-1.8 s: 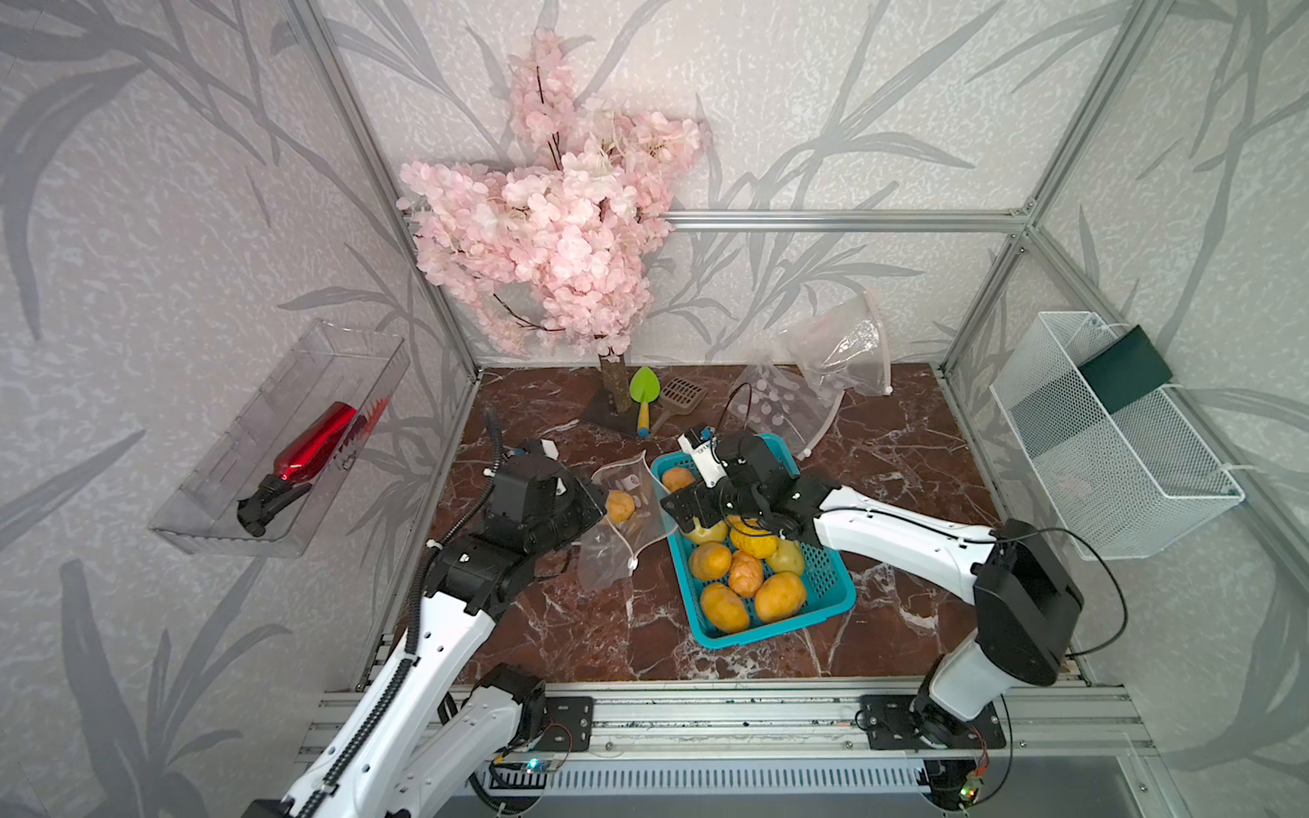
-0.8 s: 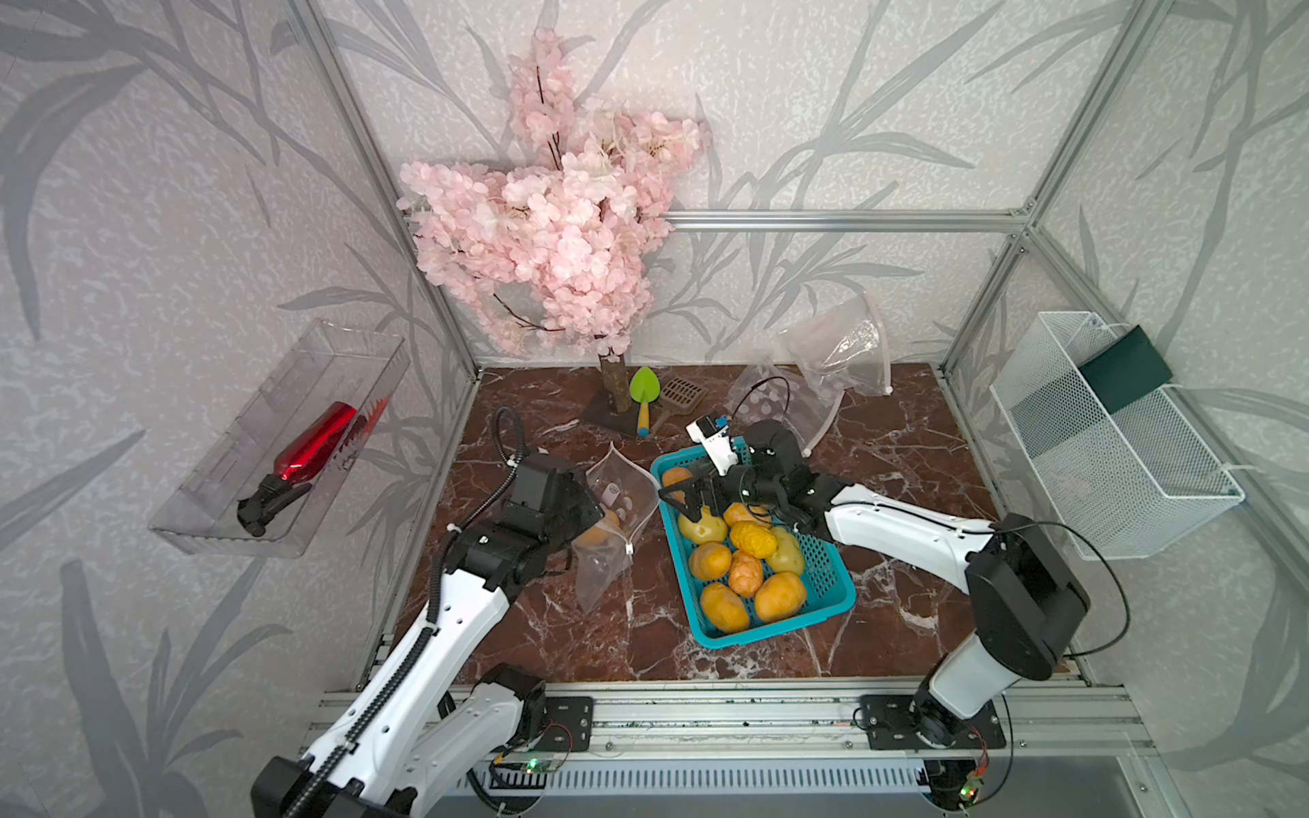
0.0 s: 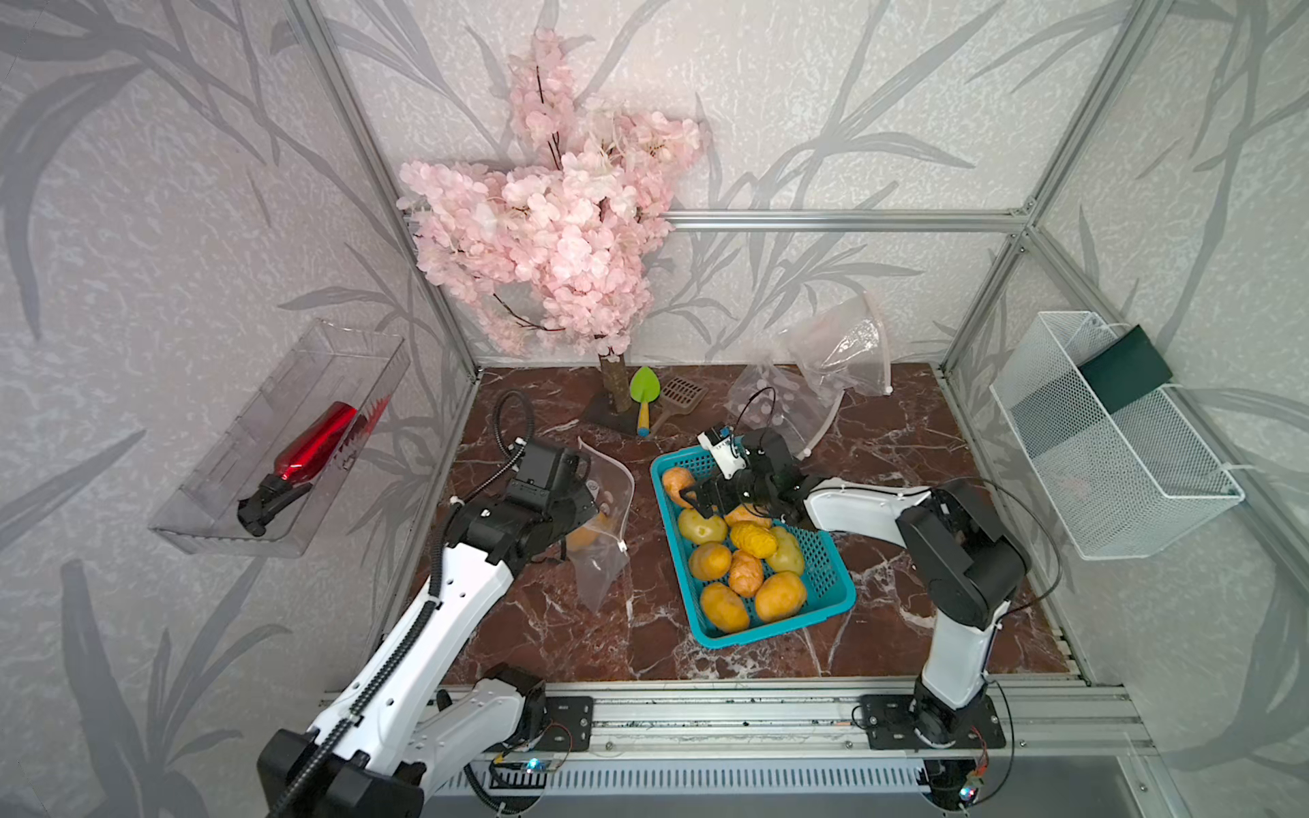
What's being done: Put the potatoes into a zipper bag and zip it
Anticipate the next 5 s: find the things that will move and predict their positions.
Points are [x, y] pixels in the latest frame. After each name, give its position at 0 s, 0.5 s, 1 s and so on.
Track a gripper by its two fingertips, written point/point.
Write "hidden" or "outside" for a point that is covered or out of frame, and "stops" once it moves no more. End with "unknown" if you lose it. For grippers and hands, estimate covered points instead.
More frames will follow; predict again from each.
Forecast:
clear zipper bag: [597, 524] [616, 532] [620, 532] [620, 532] [636, 532] [638, 536] [632, 542] [629, 538] stops
orange-brown potato: [679, 485] [675, 481] [687, 481] [751, 448] [722, 464] [681, 497] [669, 513] [637, 545] [615, 565] stops
robot's left gripper: [575, 505]/[576, 504] [605, 512]/[606, 512] [619, 506]/[621, 505] [621, 500]/[623, 499] [648, 502]/[650, 502] [655, 508]/[657, 508] [641, 502]/[643, 502] [634, 500]/[636, 499] [622, 499]/[624, 499] stops
robot's right gripper: [681, 494]/[710, 474] [665, 497]/[693, 474] [679, 493]/[699, 479] [738, 458]/[765, 454] [711, 476]/[734, 472] [670, 510]/[691, 500] [658, 521]/[680, 512] [662, 523]/[696, 503] [726, 499]/[775, 477] [738, 543]/[784, 522] [745, 554]/[776, 540]

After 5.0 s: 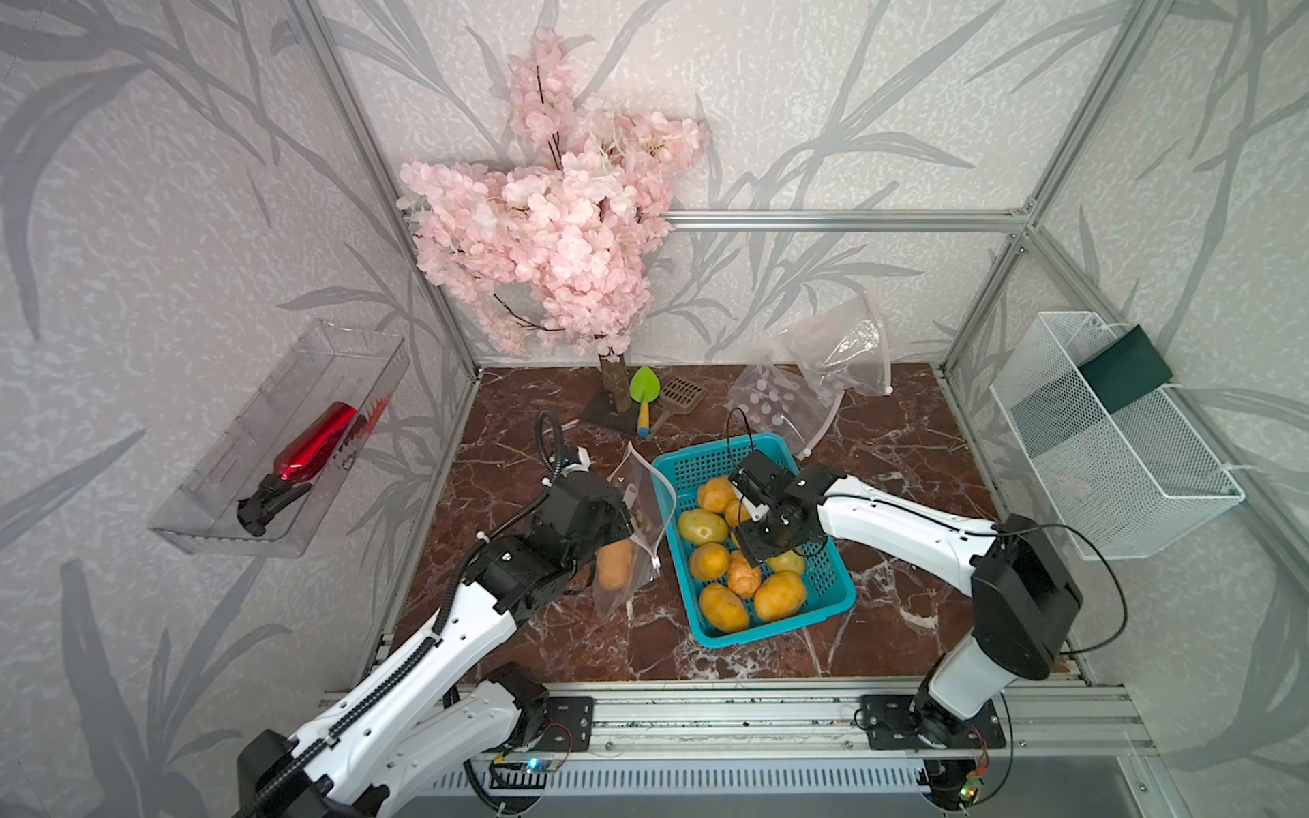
yellow potato: [753, 540] [752, 529] [731, 501] [696, 487] [681, 502] [666, 517] [648, 530] [635, 534] stops
robot's right gripper: [745, 554]/[776, 540] [751, 547]/[775, 536] [757, 520]/[781, 511] [679, 517]/[700, 505] [666, 528]/[687, 515] [671, 532]/[696, 516] [688, 525]/[725, 500] [734, 503]/[776, 490] [725, 527]/[766, 520] [734, 527]/[762, 521] [744, 508]/[773, 502]

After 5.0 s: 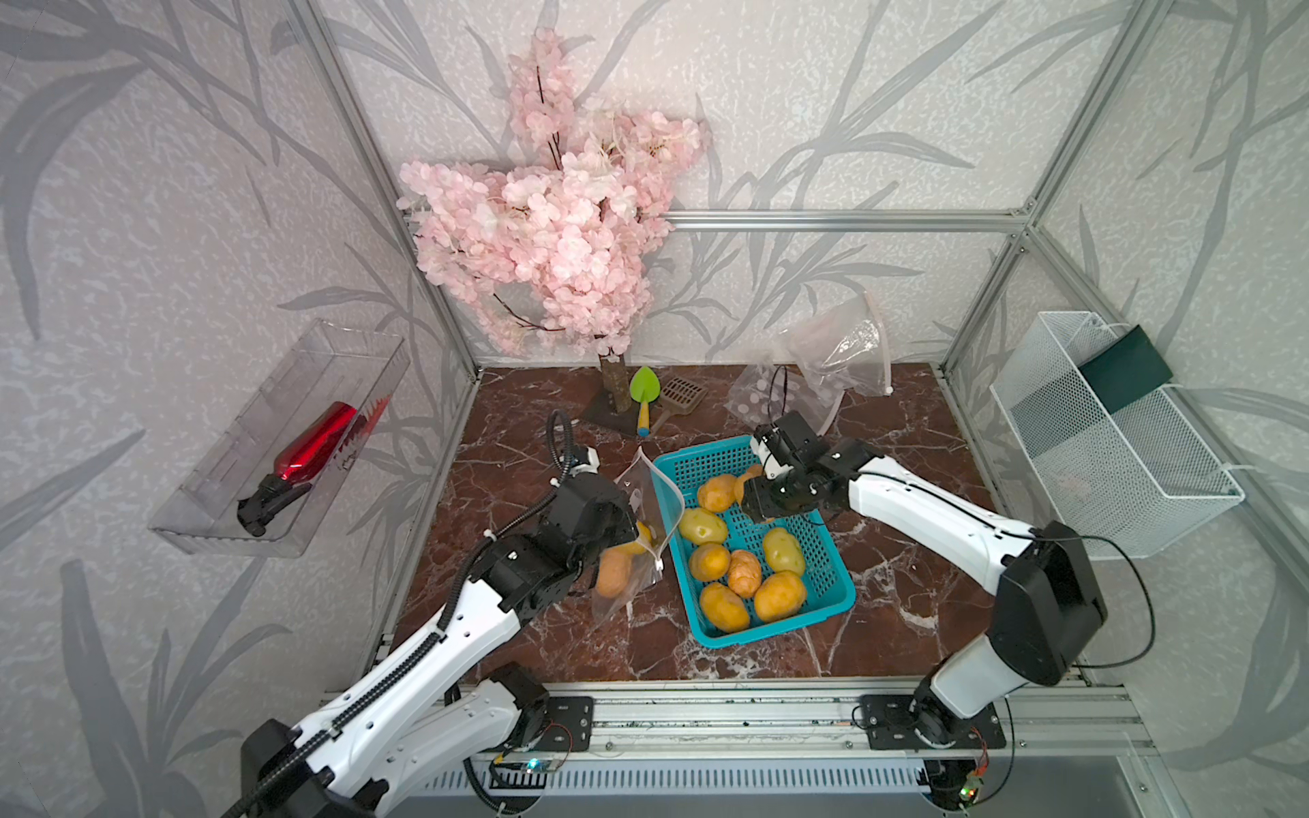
orange potato: [755, 497] [713, 499] [657, 512] [643, 500] [638, 511] [638, 516] [636, 519] [629, 516] stops
robot's left gripper: [622, 503]/[624, 502] [632, 507]/[634, 507] [631, 507]/[633, 507] [625, 508]/[626, 508] [618, 503]/[620, 502] [616, 502]/[617, 501] [594, 504]/[596, 503] stops
robot's right gripper: [744, 508]/[773, 503] [707, 515]/[732, 501] [648, 531]/[672, 509] [638, 517]/[664, 499] [640, 531]/[666, 513] [644, 531]/[686, 501] [656, 566]/[694, 528] [622, 598]/[652, 562] [640, 558]/[643, 555] [645, 555]/[646, 554] [651, 543]/[652, 542]

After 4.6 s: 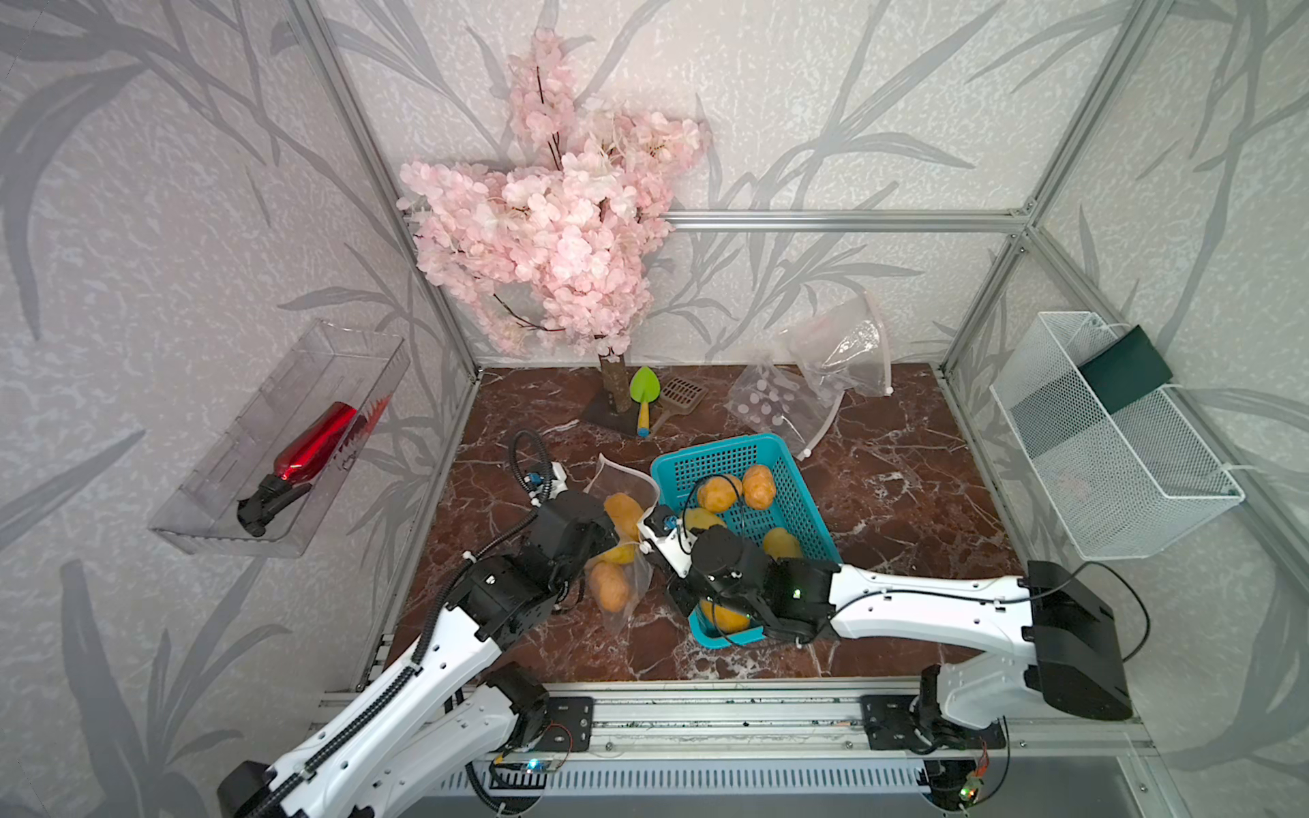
orange-brown potato: [608, 585] [634, 587] stops
robot's left gripper: [597, 510]/[599, 509] [599, 507]/[601, 506] [594, 520]/[596, 519] [587, 520]/[588, 519] [582, 519]/[583, 518] [581, 519]/[582, 518] [580, 519]/[582, 518] [569, 536]/[589, 516] [605, 548]/[626, 525] [619, 552]/[639, 531] [623, 554]/[645, 531]
robot's right gripper: [646, 556]/[647, 554] [649, 543]/[651, 541] [631, 572]/[650, 548] [637, 583]/[665, 547] [634, 577]/[654, 550] [635, 568]/[645, 553] stops

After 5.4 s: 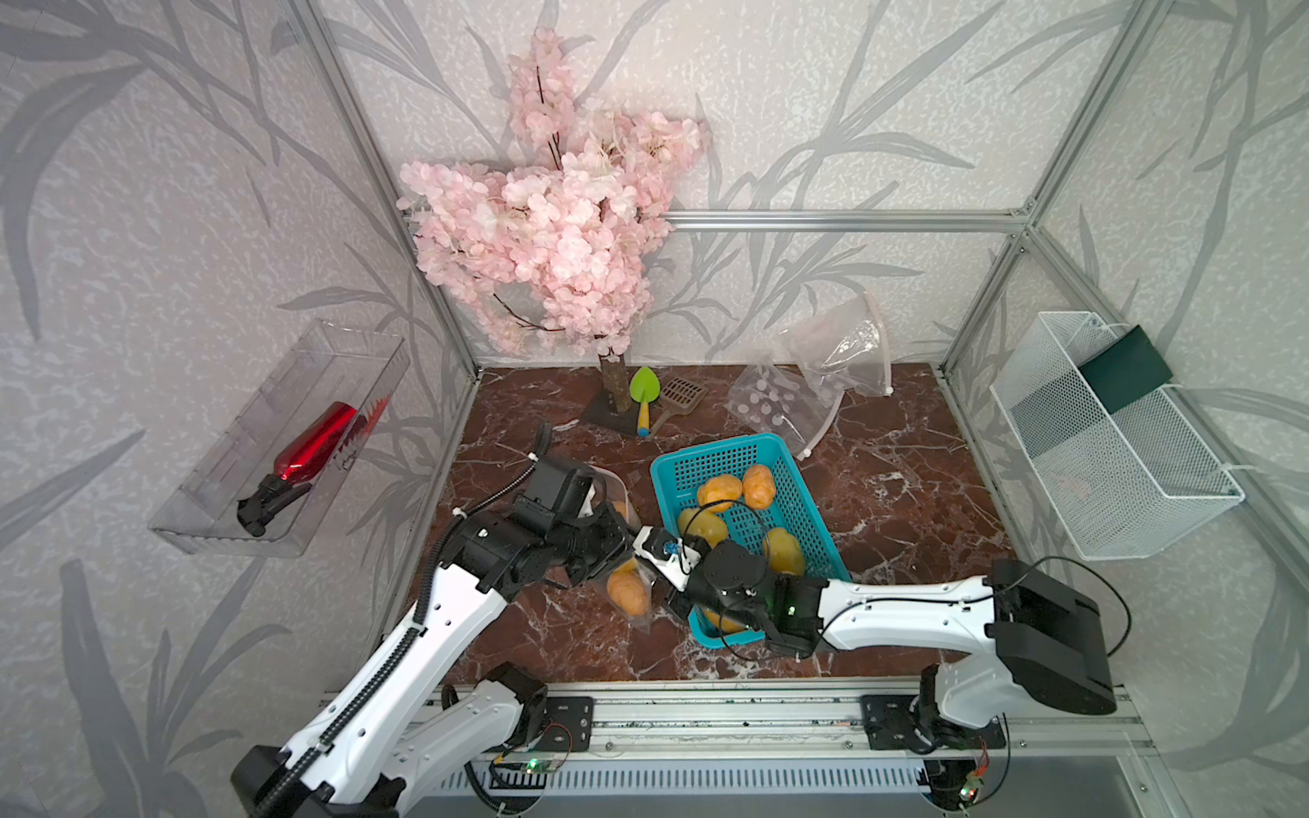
clear zipper bag: [614, 542] [614, 542] [614, 543] [612, 547] [600, 553] [584, 563] [570, 559] [558, 552] [545, 545] [538, 519] [540, 515]
orange-brown potato: hidden hidden hidden [593, 563] [579, 561] [553, 571] [538, 572] [526, 571] [514, 571] [514, 555] [516, 548]
orange-brown potato: [628, 591] [628, 591] [628, 591] [625, 591] [618, 586] [606, 588] [594, 582] [583, 573] [571, 564] [570, 545] [567, 534]
yellow potato: hidden hidden hidden [607, 557] [594, 555] [580, 565] [566, 560] [553, 553] [540, 545] [543, 521] [556, 503]
orange potato: [618, 517] [618, 517] [618, 517] hidden [586, 523] [558, 539] [541, 539] [527, 535] [512, 530] [510, 519] [511, 511]
robot's left gripper: [632, 552]/[645, 540] [637, 553]/[645, 545] [637, 547]/[640, 545] [623, 532]/[626, 529] [572, 508]/[576, 505] [523, 505]/[526, 501] [494, 511]/[497, 507] [451, 520]/[453, 515] [459, 503]/[461, 499] [479, 470]/[502, 426] [512, 466]/[546, 427]
robot's right gripper: [638, 556]/[639, 554] [639, 556]/[640, 554] [638, 554]/[639, 553] [636, 553]/[637, 551] [638, 553]/[639, 552] [641, 552]/[642, 550] [645, 553]/[646, 552] [610, 530]/[611, 529] [606, 501]/[613, 497] [654, 441]/[696, 418] [812, 406]/[859, 413]

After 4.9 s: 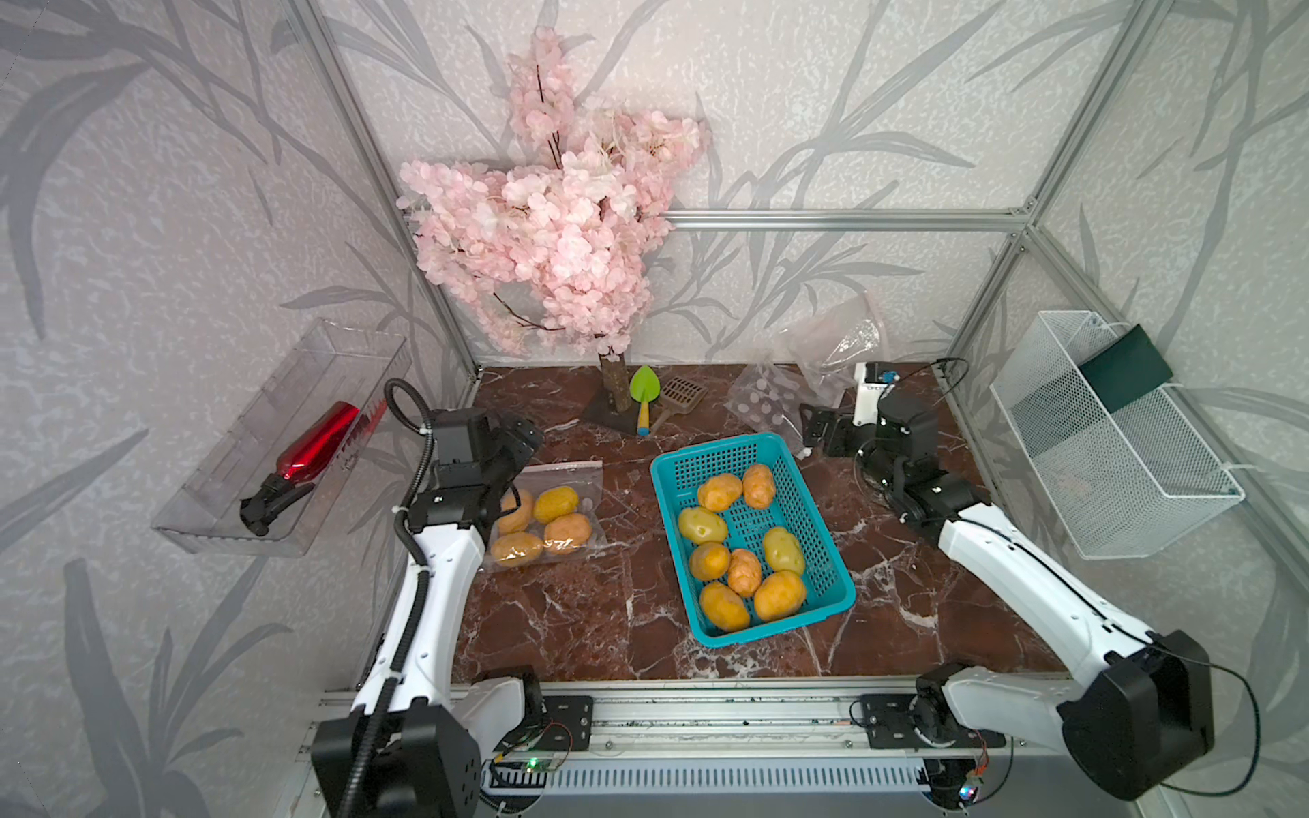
dotted zipper bag: [783, 405] [783, 405] [783, 405] [781, 404] [776, 401] [777, 398] [747, 394] [709, 390] [674, 426] [654, 463] [650, 476]
crumpled clear zipper bag: [841, 350] [841, 350] [841, 350] [840, 349] [839, 348] [855, 348] [853, 357] [846, 369] stops
robot's left gripper: [502, 463]/[532, 422] [568, 459]/[608, 437] [576, 462]/[618, 442] [574, 462]/[616, 442] [573, 462]/[615, 443] [566, 457]/[609, 438] [568, 456]/[610, 438] [568, 453]/[605, 439] [561, 468]/[597, 455] [607, 468]/[645, 456] [636, 465]/[660, 459]
robot's right gripper: [799, 408]/[848, 410] [797, 414]/[828, 432] [800, 421]/[824, 440] [802, 421]/[823, 437] [808, 423]/[813, 428] [819, 404]/[820, 405] [791, 390]/[792, 390] [748, 393]/[749, 392] [711, 465]/[712, 464] [677, 504]/[678, 503] [657, 509]/[658, 508]

